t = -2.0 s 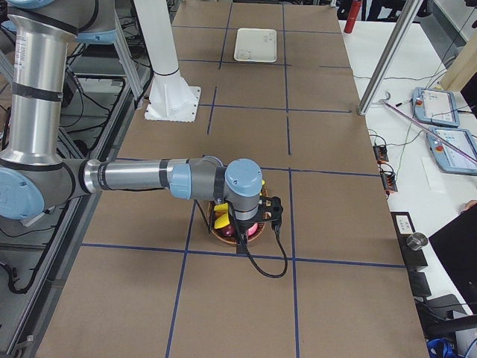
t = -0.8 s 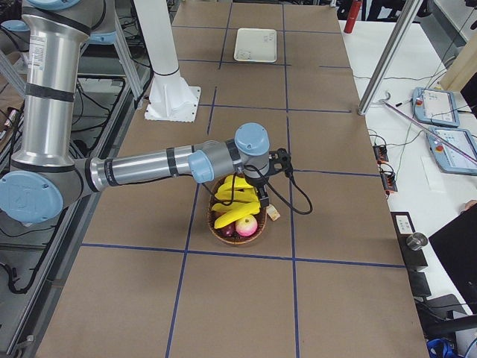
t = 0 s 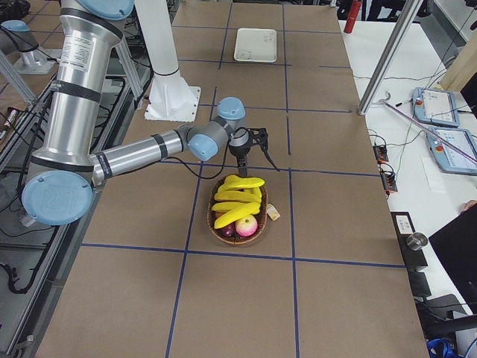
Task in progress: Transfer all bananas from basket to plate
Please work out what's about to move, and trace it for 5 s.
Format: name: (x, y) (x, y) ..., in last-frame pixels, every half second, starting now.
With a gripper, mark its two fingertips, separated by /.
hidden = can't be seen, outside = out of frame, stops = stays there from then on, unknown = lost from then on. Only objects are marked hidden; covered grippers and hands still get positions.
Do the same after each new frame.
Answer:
curved yellow banana: (241, 183) (241, 183) (241, 183) (242, 181) (243, 171) (244, 161) (252, 144) (264, 128) (267, 114) (269, 99) (271, 85)
robot's left gripper: outside outside outside outside outside outside outside/(264, 2) outside/(276, 2) (283, 8)/(279, 11) (283, 25)/(283, 26) (281, 37)/(283, 37)
robot's right gripper: (244, 157)/(245, 176) (236, 170)/(237, 187) (234, 175)/(235, 191) (234, 180)/(235, 190) (234, 181)/(235, 188) (237, 162)/(237, 170) (246, 142)/(247, 150) (259, 126)/(259, 134) (263, 107)/(263, 114) (263, 91)/(263, 98) (263, 84)/(264, 91)

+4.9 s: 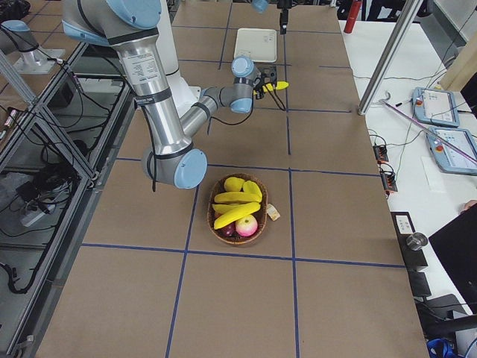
curved yellow banana: (271, 87) (270, 81) (268, 75) (267, 70) (266, 68) (266, 68) (266, 68) (267, 68) (268, 67) (270, 65) (275, 57)
robot's left gripper: (282, 35)/(283, 35) (280, 47)/(281, 46) (275, 59)/(277, 57) (269, 68)/(272, 66) (266, 72)/(269, 70) (267, 73)/(269, 72) (267, 73)/(268, 72) (267, 72)/(268, 72) (267, 72)/(268, 72) (273, 70)/(275, 70) (279, 59)/(282, 60)
robot's right gripper: (263, 85)/(264, 93) (263, 75)/(263, 82) (258, 71)/(259, 79) (257, 68)/(257, 75) (257, 66)/(257, 74) (257, 66)/(257, 74) (257, 66)/(257, 74) (257, 63)/(257, 76) (256, 60)/(257, 78) (257, 60)/(257, 79) (257, 67)/(257, 85)

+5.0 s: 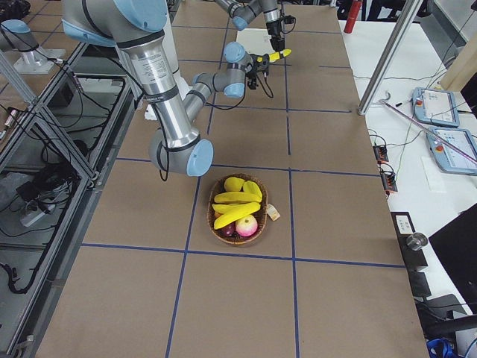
curved yellow banana: (275, 57) (267, 43) (263, 36) (262, 34) stops
robot's left gripper: (279, 58)/(281, 59) (272, 44)/(275, 46) (266, 30)/(269, 33) (268, 27)/(271, 30) (267, 31)/(269, 33) (262, 29)/(266, 33) (270, 23)/(274, 26) (275, 22)/(278, 24) stops
robot's right gripper: (258, 68)/(257, 85) (261, 76)/(258, 92) (261, 84)/(258, 100) (261, 84)/(258, 99) (260, 81)/(258, 97) (260, 80)/(258, 96) (259, 91)/(257, 106) (249, 116)/(249, 130) (238, 137)/(241, 152) (233, 164)/(241, 180) (230, 189)/(242, 206)

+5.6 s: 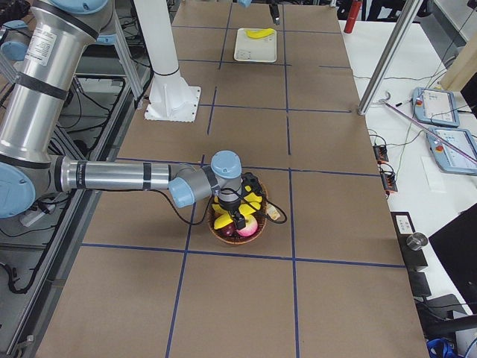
long yellow banana: (237, 214) (237, 214) (237, 214) (237, 214) (237, 213) (238, 213) (240, 211) (251, 186) (261, 160) (271, 135) (271, 115)
robot's left gripper: (275, 24)/(277, 25) (275, 24)/(277, 25) (275, 24)/(277, 25) (275, 24)/(277, 26) (275, 24)/(277, 26) (275, 24)/(277, 26) (274, 25)/(276, 27) (274, 25)/(277, 27) (275, 25)/(277, 27) (279, 30)/(281, 31) (280, 38)/(284, 36)
robot's right gripper: (226, 208)/(238, 227) (224, 209)/(234, 228) (221, 210)/(231, 228) (221, 214)/(229, 228) (223, 217)/(228, 226) (225, 216)/(229, 224) (227, 216)/(231, 225) (231, 199)/(235, 208) (245, 171)/(249, 179) (258, 137)/(260, 146) (260, 106)/(261, 114)

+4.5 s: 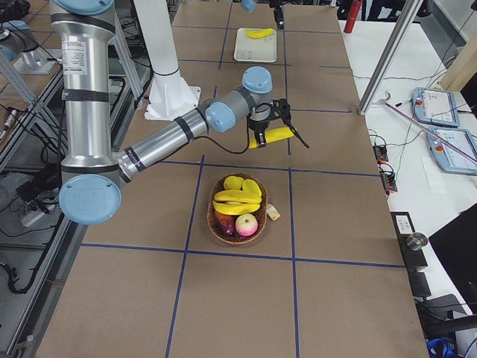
long yellow banana: (271, 136) (271, 115) (271, 94) (270, 81) (266, 77) (263, 72) (261, 69) stops
robot's left gripper: (279, 30)/(281, 30) (280, 38)/(284, 36) (280, 45)/(284, 41) (277, 53)/(282, 48) (275, 56)/(279, 52) (271, 61)/(277, 57) (266, 68)/(273, 64) (265, 72)/(269, 69) stops
robot's right gripper: (258, 138)/(260, 147) (260, 107)/(261, 115) (260, 91)/(260, 99) (258, 79)/(258, 87) (250, 77)/(251, 84) (248, 73)/(249, 80) stops

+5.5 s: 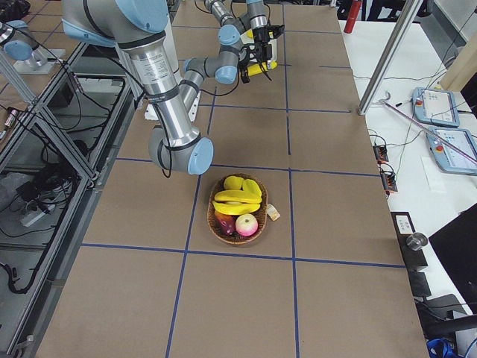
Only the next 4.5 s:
long yellow banana: (260, 68) (264, 68) (265, 63) (264, 54) (263, 45) (261, 39) stops
robot's left gripper: (266, 72)/(269, 71) (270, 72)/(272, 71) (280, 65)/(283, 65) (281, 53)/(286, 54) (277, 45)/(280, 47) (271, 34)/(274, 37) (269, 33)/(272, 35) (269, 34)/(272, 36) (269, 33)/(274, 35) (269, 25)/(278, 28)
robot's right gripper: (247, 64)/(248, 81) (249, 63)/(250, 80) (248, 66)/(248, 83) (257, 75)/(256, 90) (264, 84)/(265, 100) (264, 91)/(265, 107) stops

